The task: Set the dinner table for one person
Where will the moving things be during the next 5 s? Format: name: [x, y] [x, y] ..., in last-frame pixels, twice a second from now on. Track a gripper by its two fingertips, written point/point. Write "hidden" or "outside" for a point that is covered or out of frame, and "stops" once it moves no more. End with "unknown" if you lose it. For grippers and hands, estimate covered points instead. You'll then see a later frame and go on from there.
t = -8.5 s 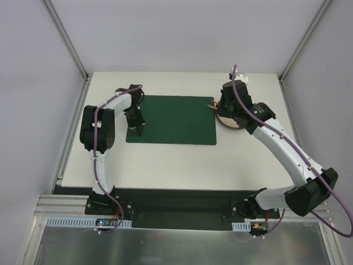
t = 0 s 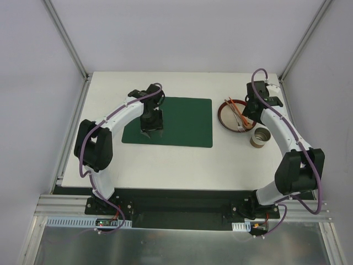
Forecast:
robot's right gripper: [251, 116]/[264, 122] [238, 115]/[252, 117] [234, 110]/[248, 109] [232, 113]/[245, 113] [230, 118]/[244, 118] [231, 114]/[244, 114] [232, 117]/[244, 117] [238, 117]/[242, 117] [238, 116]/[239, 116] [238, 118]/[239, 118] [238, 121]/[239, 121]

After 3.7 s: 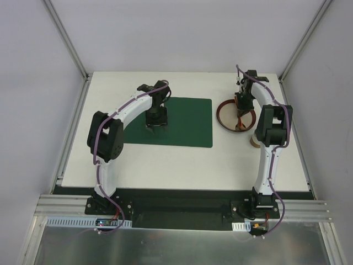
orange plastic knife: [239, 114] [239, 114] [238, 116] [238, 117] [238, 114] [238, 125] [234, 135] [230, 142] [229, 148] stops
robot's right gripper: [239, 116]/[240, 116] [238, 117]/[239, 117] [237, 120]/[238, 120] [239, 121]/[239, 121] [239, 119]/[239, 119] [237, 132]/[238, 132] [233, 143]/[234, 143] [231, 151]/[231, 151] [229, 155]/[230, 155] [227, 154]/[233, 153] [228, 133]/[234, 132]

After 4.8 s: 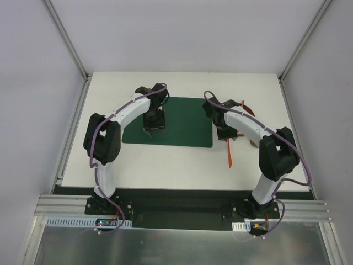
orange plastic knife: [229, 149] [229, 149] [229, 149] [229, 149] [230, 150] [231, 151] [232, 153] stops
silver fork: hidden [233, 118] [233, 118] [233, 118] [233, 118] [234, 118] [234, 118] [235, 118] [238, 120] [239, 125] [233, 137]
copper spoon: [238, 118] [238, 118] [238, 118] [236, 117] [234, 117] [234, 117] [235, 118] [235, 117] [238, 120] [239, 125] [233, 136]
robot's right gripper: [228, 140]/[234, 139] [229, 117]/[239, 116] [231, 115]/[243, 116] [230, 118]/[241, 119] [233, 118]/[235, 119] [234, 119]/[235, 119] [235, 119]/[235, 119] [236, 119]/[236, 119] [238, 114]/[238, 115] [239, 126]/[239, 126] [232, 137]/[233, 137]

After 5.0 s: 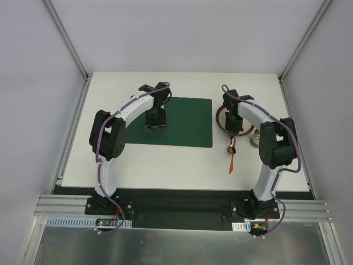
silver fork: [232, 137] [229, 141] [225, 144] [221, 148] stops
copper spoon: [233, 137] [229, 140] [225, 144] [221, 147] [222, 147] [222, 146] [222, 146] [222, 146] stops
robot's right gripper: [232, 137]/[232, 137] [228, 142]/[228, 142] [224, 143]/[225, 143] [221, 146]/[222, 146] [220, 146]/[228, 146] [224, 128]/[231, 128] [220, 135]/[220, 135] [214, 142]/[214, 142] [213, 143]/[213, 143] [217, 140]/[217, 140] [219, 139]/[219, 139]

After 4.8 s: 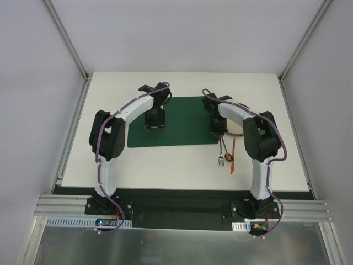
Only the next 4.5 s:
robot's left gripper: [152, 134]/[160, 134] [152, 134]/[160, 134] [151, 137]/[159, 137] [149, 137]/[156, 137] [146, 136]/[153, 136] [147, 134]/[155, 134] stops
robot's right gripper: [219, 139]/[219, 139] [218, 138]/[220, 138] [216, 128]/[219, 128] [224, 124]/[227, 124] [226, 123]/[229, 123] [230, 124]/[233, 125] [233, 127]/[237, 127] [237, 134]/[241, 135] [236, 135]/[243, 137] [233, 130]/[239, 134]

